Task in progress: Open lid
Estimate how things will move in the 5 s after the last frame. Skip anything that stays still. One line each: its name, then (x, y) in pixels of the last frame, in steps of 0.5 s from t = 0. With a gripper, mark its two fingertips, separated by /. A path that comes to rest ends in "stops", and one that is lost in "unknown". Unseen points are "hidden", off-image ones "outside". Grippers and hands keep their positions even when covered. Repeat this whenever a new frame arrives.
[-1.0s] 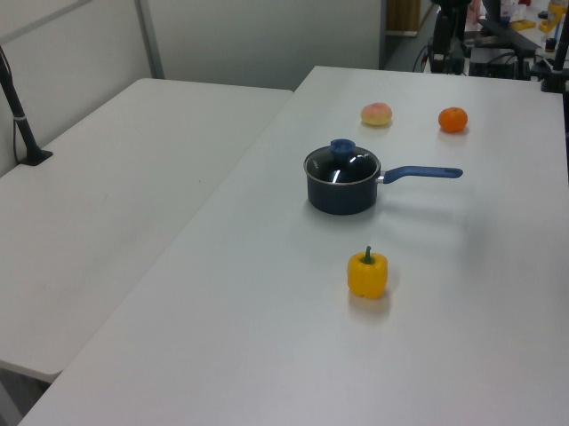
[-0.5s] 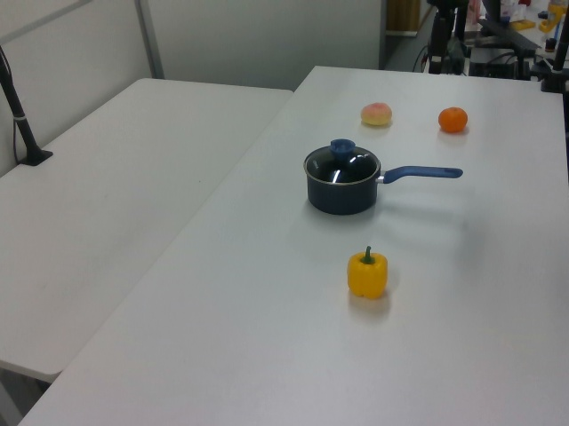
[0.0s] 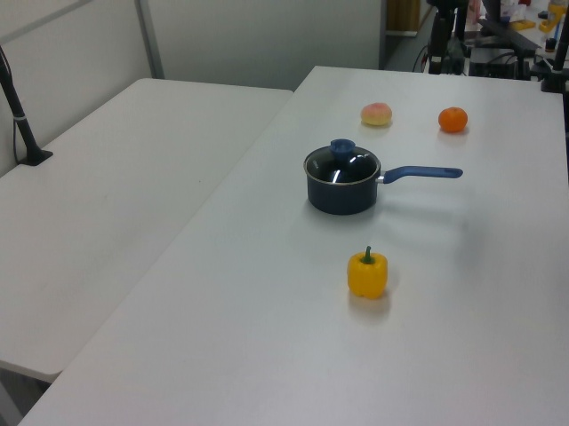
glass lid with blue knob: (342, 163) (342, 163) (342, 163) (342, 163) (342, 163) (342, 163) (342, 163) (342, 163) (340, 162) (348, 141) (394, 117)
gripper: (438, 58)/(433, 73) (429, 47)/(424, 63) (394, 63)/(389, 79) (364, 88)/(358, 105) (352, 113)/(345, 131) (346, 128)/(340, 147) (342, 138)/(336, 157) (343, 149)/(340, 163) (342, 149)/(339, 163) (344, 127)/(341, 141) (394, 97)/(393, 110)

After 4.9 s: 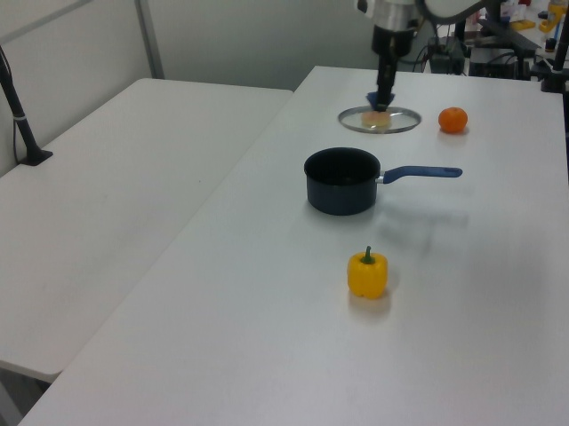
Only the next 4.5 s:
glass lid with blue knob: (380, 117) (453, 116) (503, 140) (510, 174) (488, 187) (480, 195) (476, 198) stops
gripper: (380, 102)/(378, 115) (455, 100)/(459, 112) (507, 125)/(514, 136) (502, 159)/(510, 172) (480, 171)/(488, 186) (474, 178)/(480, 193) (473, 174)/(482, 196) (487, 157)/(496, 180) (493, 101)/(502, 119) (478, 50)/(481, 63)

